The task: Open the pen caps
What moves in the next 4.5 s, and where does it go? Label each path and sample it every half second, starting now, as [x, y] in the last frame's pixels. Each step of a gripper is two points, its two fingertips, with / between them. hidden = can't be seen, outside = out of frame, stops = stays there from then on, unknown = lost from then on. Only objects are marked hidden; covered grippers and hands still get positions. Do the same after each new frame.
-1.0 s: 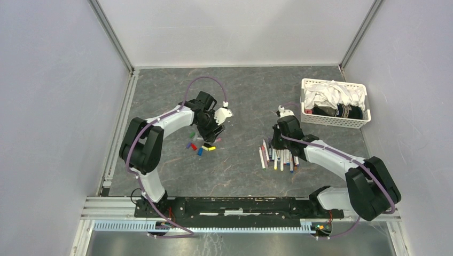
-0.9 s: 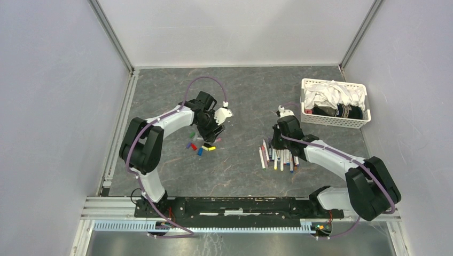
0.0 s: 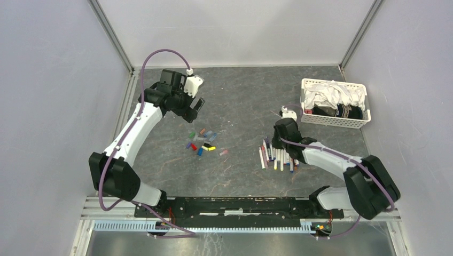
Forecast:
robot's left gripper: [180, 105]/[196, 117] [178, 107]/[194, 119] [171, 105]/[188, 115] [161, 104]/[180, 112] [174, 119]/[191, 125] [175, 124]/[192, 129] [171, 120]/[189, 124] [162, 119]/[181, 120] stops
robot's right gripper: [274, 140]/[276, 140] [273, 144]/[273, 144] [266, 133]/[277, 134] [293, 122]/[315, 124] [313, 143]/[333, 146] [319, 136]/[339, 144] [324, 129]/[344, 138] [311, 123]/[332, 127] stops

